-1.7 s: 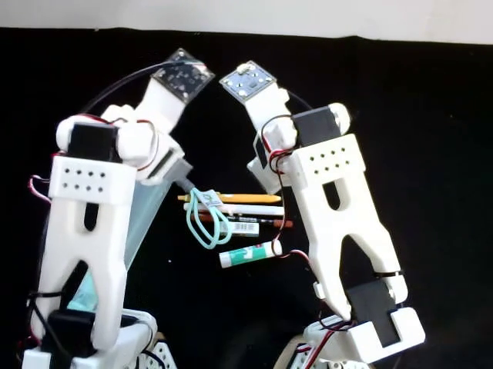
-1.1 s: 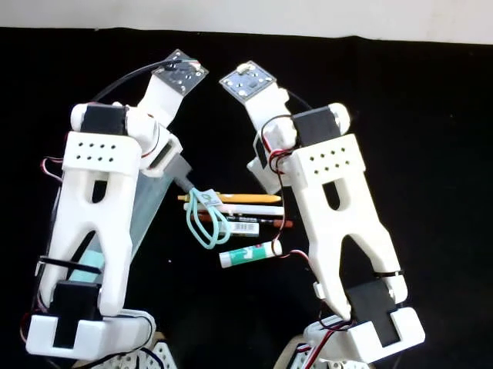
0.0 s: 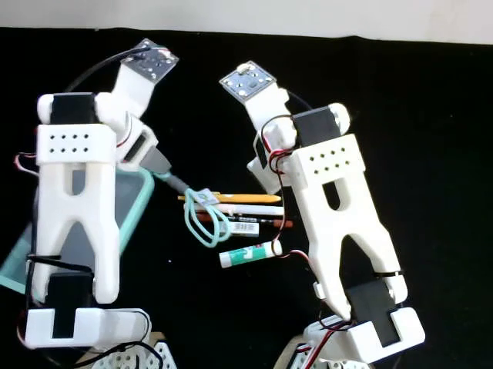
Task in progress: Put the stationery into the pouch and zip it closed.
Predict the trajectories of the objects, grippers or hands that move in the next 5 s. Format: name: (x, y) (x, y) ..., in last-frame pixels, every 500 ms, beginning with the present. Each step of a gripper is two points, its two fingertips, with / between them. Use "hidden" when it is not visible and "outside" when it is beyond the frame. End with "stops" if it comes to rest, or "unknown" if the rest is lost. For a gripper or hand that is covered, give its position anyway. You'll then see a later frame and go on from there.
teal mesh zipper pouch: (81, 228) (78, 226) (77, 226) (76, 226) (76, 226) (76, 226) (76, 226) (121, 232) (143, 212) (138, 200) (164, 192)
left gripper: (169, 171)/(118, 151) (129, 181)/(83, 161) (116, 186)/(64, 166) (109, 187)/(55, 170) (109, 188)/(55, 171) (109, 188)/(55, 171) (109, 188)/(55, 171) (105, 176)/(48, 162) (108, 169)/(49, 156) (105, 167)/(47, 155) (103, 164)/(43, 154)
right gripper: (283, 183)/(293, 177) (283, 183)/(293, 177) (237, 208)/(259, 189) (211, 220)/(240, 197) (206, 224)/(230, 205) (218, 218)/(226, 211) (215, 204)/(222, 197) (227, 146)/(236, 141) (217, 81)/(227, 73) (193, 55)/(204, 43) (168, 61)/(180, 44)

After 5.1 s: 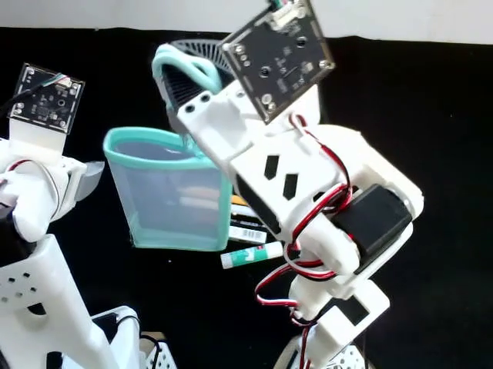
teal mesh zipper pouch: (171, 191) (169, 197) (169, 198) (167, 198) (159, 193) (153, 184) (160, 192) stops
left gripper: (103, 164)/(42, 154) (95, 149)/(31, 145) (110, 150)/(48, 145) (120, 153)/(65, 146) (110, 159)/(80, 155) (95, 158)/(77, 155) (106, 138)/(55, 141) (108, 134)/(45, 138) (108, 134)/(39, 137) (109, 139)/(38, 141) (108, 159)/(55, 159)
right gripper: (163, 63)/(175, 45) (163, 79)/(174, 62) (163, 79)/(174, 62) (163, 79)/(174, 62) (163, 80)/(173, 62) (164, 83)/(175, 67) (167, 89)/(177, 73) stops

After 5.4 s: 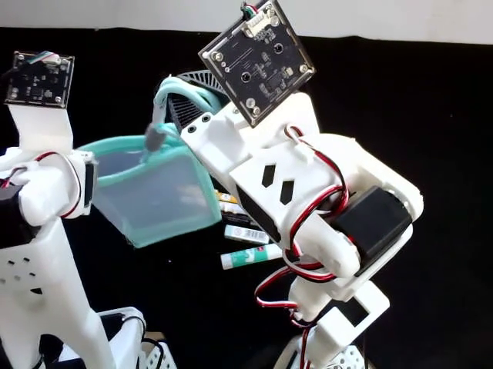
teal mesh zipper pouch: (149, 187) (135, 165) (135, 155) (135, 144) (136, 134) (136, 134) stops
left gripper: (90, 166)/(76, 164) (83, 152)/(75, 150) (83, 145)/(76, 142) (83, 137)/(76, 135) stops
right gripper: (168, 93)/(178, 76) (169, 95)/(179, 78) (199, 99)/(209, 85) (230, 104)/(240, 91) (260, 109)/(270, 98) (270, 143)/(285, 132) (279, 177)/(300, 165) (274, 214)/(288, 192) (275, 251)/(281, 219) (259, 252)/(261, 220) (248, 250)/(248, 223)

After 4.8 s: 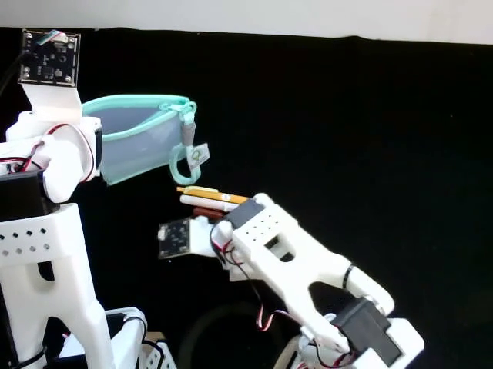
eraser with barcode sleeve: hidden hidden hidden hidden hidden (186, 89) (136, 65) (115, 77) (120, 93) (118, 96) (110, 87)
right gripper: (249, 253)/(250, 221) (246, 246)/(246, 227) (238, 232)/(243, 216) (230, 217)/(239, 204) (206, 167)/(222, 155) (172, 90)/(196, 79) (120, 67)/(147, 54) (100, 82)/(127, 67) (106, 98)/(131, 83) (104, 100)/(130, 85) (94, 91)/(121, 77)

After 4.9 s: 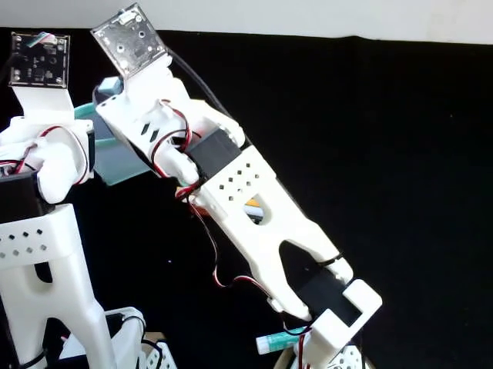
eraser with barcode sleeve: (111, 89) (108, 86) (109, 93) hidden hidden (110, 168) stops
right gripper: (96, 94)/(122, 79) (88, 88)/(120, 72) (89, 97)/(125, 77) (110, 117)/(145, 94) (147, 154)/(176, 127) (185, 191)/(207, 160) (221, 242)/(231, 209) (252, 290)/(249, 258) (266, 321)/(254, 294) (263, 349)/(250, 320) (264, 356)/(254, 325)

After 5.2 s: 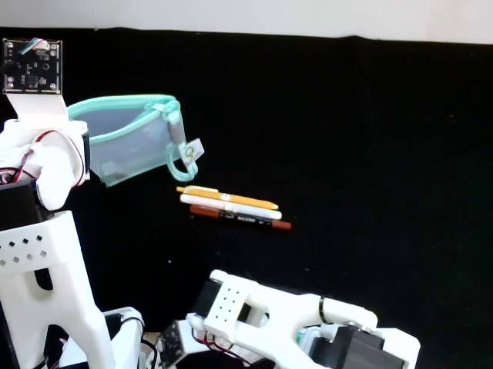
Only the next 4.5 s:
green and white glue stick: (287, 339) (286, 338) (284, 336) hidden hidden (286, 335) (284, 331) (268, 316) (255, 276) (246, 204)
right gripper: (266, 357)/(257, 325) (266, 353)/(259, 326) (265, 345)/(263, 321) (270, 346)/(269, 318) (279, 347)/(275, 318) (279, 347)/(274, 322) (276, 340)/(275, 321) (258, 320)/(264, 305) (243, 276)/(254, 263) (235, 200)/(249, 192)

